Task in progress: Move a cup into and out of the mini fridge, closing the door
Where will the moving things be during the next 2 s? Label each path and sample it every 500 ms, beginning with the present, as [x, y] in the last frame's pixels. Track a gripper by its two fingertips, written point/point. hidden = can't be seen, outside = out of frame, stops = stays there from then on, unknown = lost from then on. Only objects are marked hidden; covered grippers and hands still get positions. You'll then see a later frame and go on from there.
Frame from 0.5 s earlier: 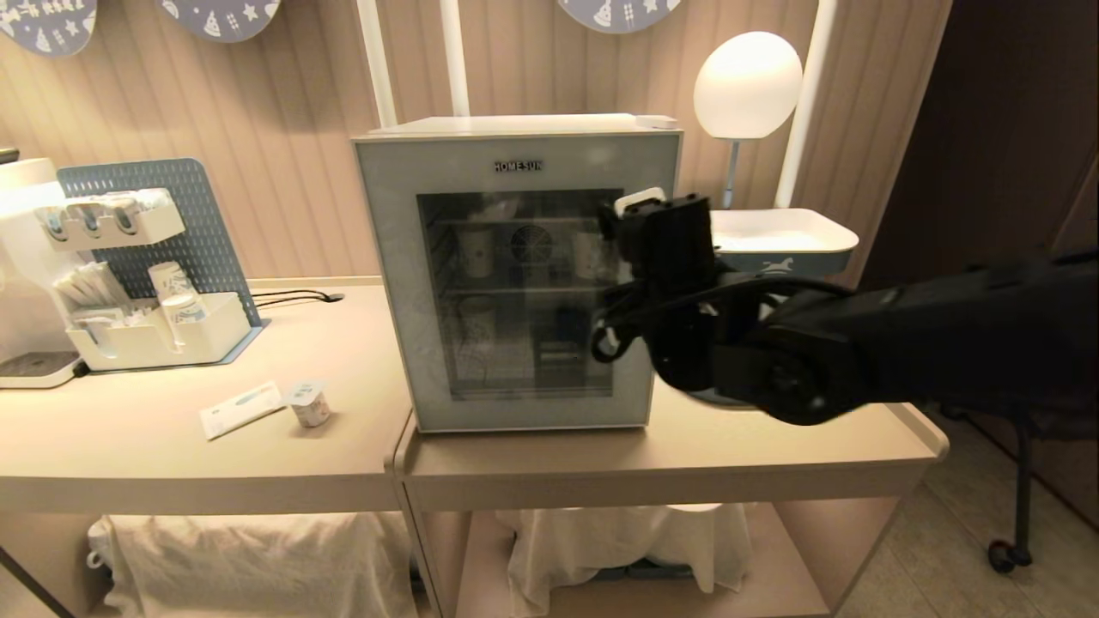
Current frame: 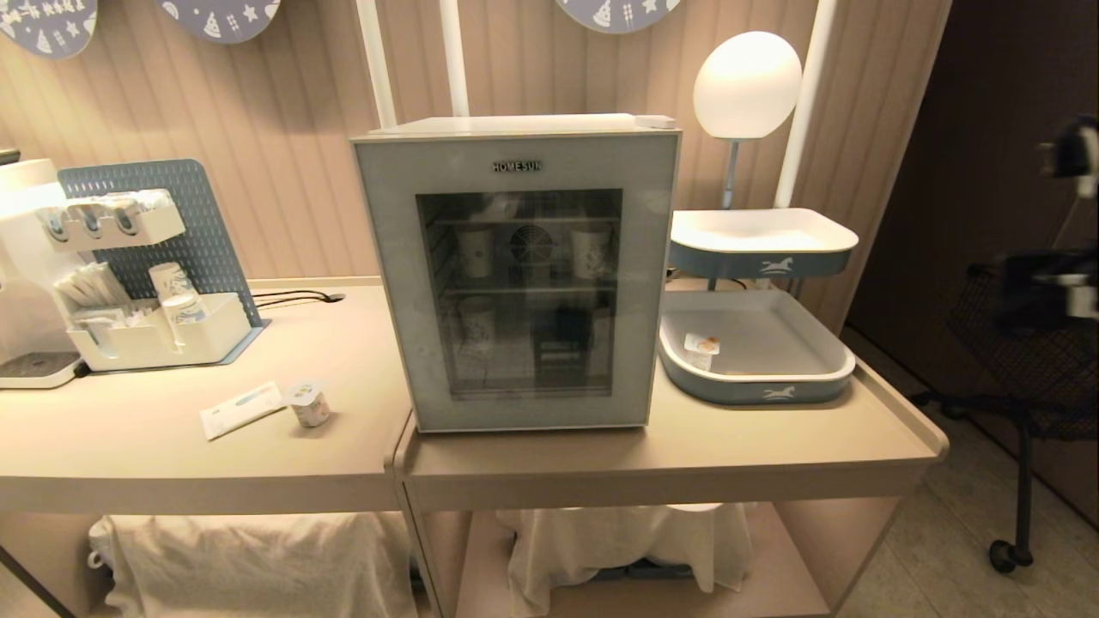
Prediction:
robot's right gripper: [1077, 264]/[1082, 264] outside outside outside outside

